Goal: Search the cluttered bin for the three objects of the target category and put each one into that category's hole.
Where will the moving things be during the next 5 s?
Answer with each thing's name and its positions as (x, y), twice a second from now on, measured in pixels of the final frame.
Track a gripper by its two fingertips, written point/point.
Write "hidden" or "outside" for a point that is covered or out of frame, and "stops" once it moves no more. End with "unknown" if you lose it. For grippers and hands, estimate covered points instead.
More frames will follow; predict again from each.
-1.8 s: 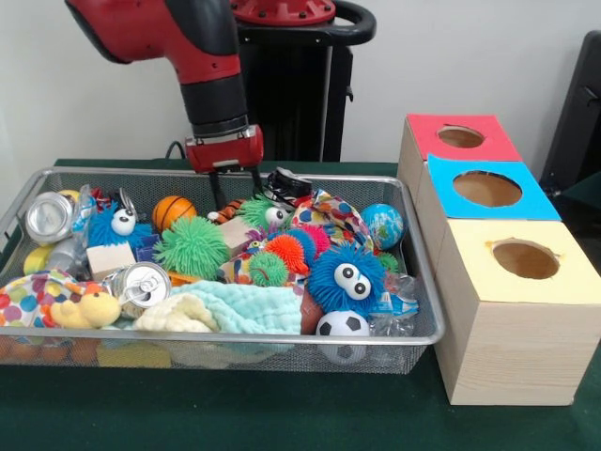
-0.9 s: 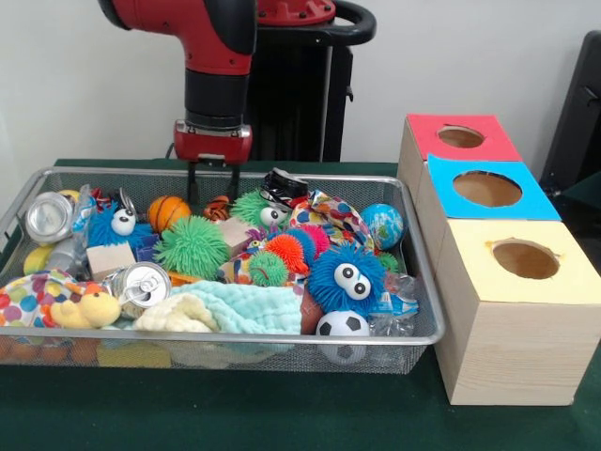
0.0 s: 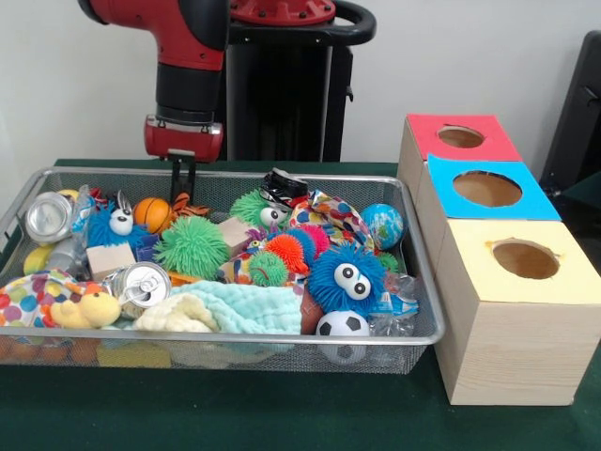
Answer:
striped tiger plush toy: (186, 210) (183, 206) (174, 176) (187, 166) (204, 148) (241, 129) (280, 126) (281, 129) (295, 116) (327, 90) (364, 81)
small orange basketball: (153, 216) (153, 215) (154, 210) (202, 215) (210, 216) stops
gripper: (180, 202)/(180, 202) (180, 199)/(180, 199) (170, 161)/(170, 161) (180, 149)/(180, 149) (193, 130)/(193, 130) (229, 109)/(229, 109) (266, 105)/(266, 105) (263, 114)/(263, 114) (269, 98)/(269, 98) (309, 70)/(309, 70) (346, 60)/(346, 60)

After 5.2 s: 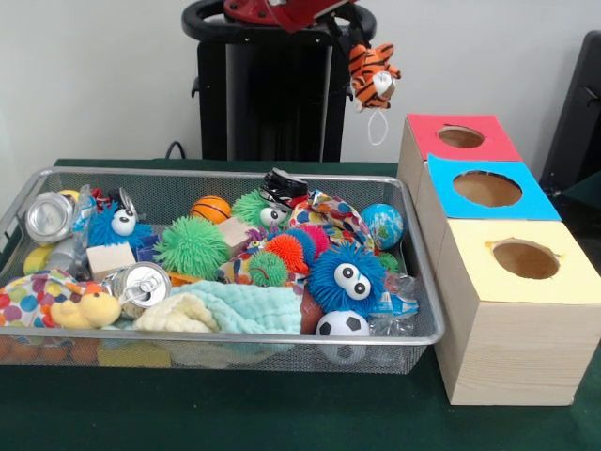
striped tiger plush toy: (374, 76) (395, 73) (426, 86) (424, 106) (433, 110) (459, 102) (473, 93) (461, 101) (450, 116) (451, 121) (453, 128)
gripper: (352, 57)/(352, 57) (374, 53)/(374, 53) (405, 67)/(405, 67) (403, 88)/(403, 88) (404, 97)/(404, 97) (441, 83)/(441, 83) (461, 74)/(461, 74) (443, 79)/(443, 79) (431, 110)/(431, 110) (433, 114)/(433, 114) (432, 118)/(432, 118)

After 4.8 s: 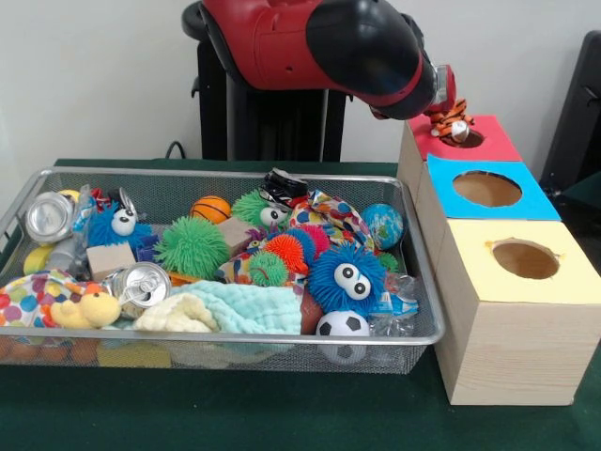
striped tiger plush toy: (451, 121) (456, 137) (458, 140) (461, 142) (462, 143) (464, 147) (464, 147) (464, 147) hidden hidden hidden
gripper: (433, 113)/(433, 113) (435, 133)/(435, 133) (446, 139)/(446, 139) (449, 141)/(449, 141) (454, 142)/(450, 142) (481, 138)/(451, 145) (481, 138)/(451, 145) (477, 134)/(448, 142) (462, 100)/(432, 108) (448, 79)/(417, 88) (337, 91)/(306, 95)

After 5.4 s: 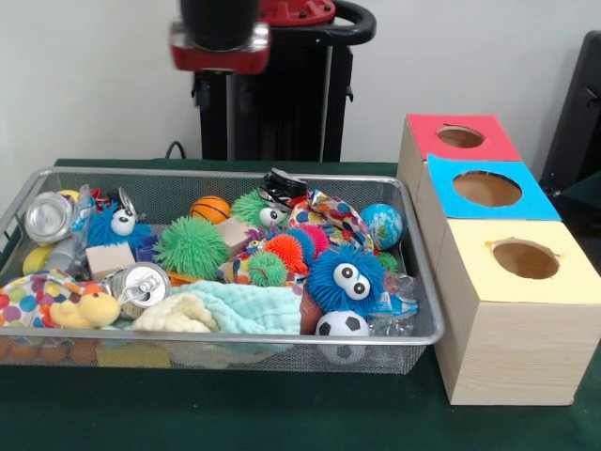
gripper: (246, 104)/(213, 104) (145, 153)/(106, 148) (137, 164)/(96, 158) (156, 180)/(114, 175) (134, 198)/(92, 192) (105, 199)/(62, 191) (92, 209)/(49, 201) (79, 216)/(35, 209) (76, 235)/(32, 230) (95, 266)/(51, 264) (114, 284)/(70, 283)

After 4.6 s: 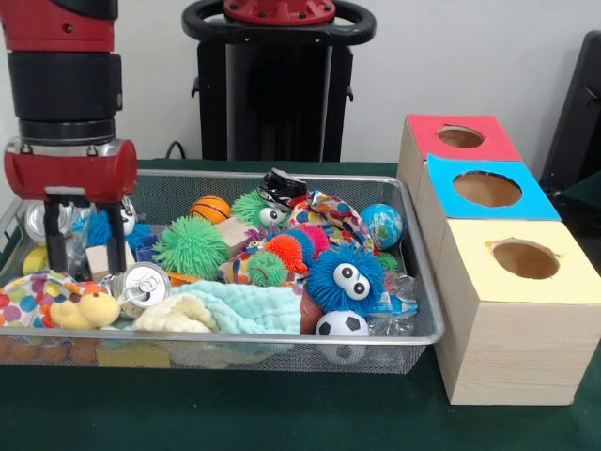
yellow plush duck: (86, 309) (86, 309) (86, 309) (86, 309) (86, 309) (86, 309) (86, 309) (89, 310) (90, 310) (82, 305) (73, 301)
gripper: (106, 273)/(61, 272) (112, 288)/(68, 287) (129, 297)/(83, 296) (140, 301)/(95, 302) (151, 307)/(106, 307) (136, 308)/(91, 306) (114, 310)/(70, 306) (125, 316)/(84, 314) (122, 322)/(82, 320) (115, 311)/(75, 307) (83, 306)/(80, 305)

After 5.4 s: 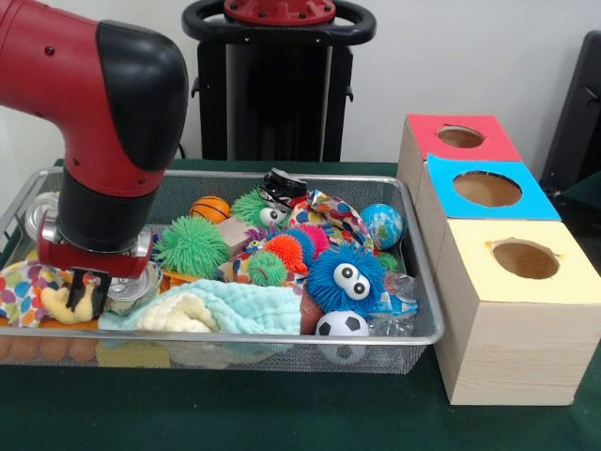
yellow plush duck: (70, 303) (69, 292) (53, 221) (26, 199) (30, 192) (69, 178) (153, 156) (249, 126) (318, 107) (381, 97) (419, 89)
crushed silver can: (128, 285) (131, 276) (118, 230) (101, 215) (105, 207) (146, 187) (230, 152) (325, 110) (391, 86) (450, 71) (485, 62)
polka-dot cloth: (37, 290) (40, 283) (51, 274) stops
gripper: (80, 310)/(77, 310) (80, 303)/(77, 302) (62, 227)/(59, 226) (37, 198)/(33, 197) (37, 190)/(34, 189) (71, 173)/(67, 172) (152, 151)/(148, 151) (264, 114)/(260, 115) (322, 100)/(319, 101) (393, 88)/(389, 90) (464, 83)/(461, 85)

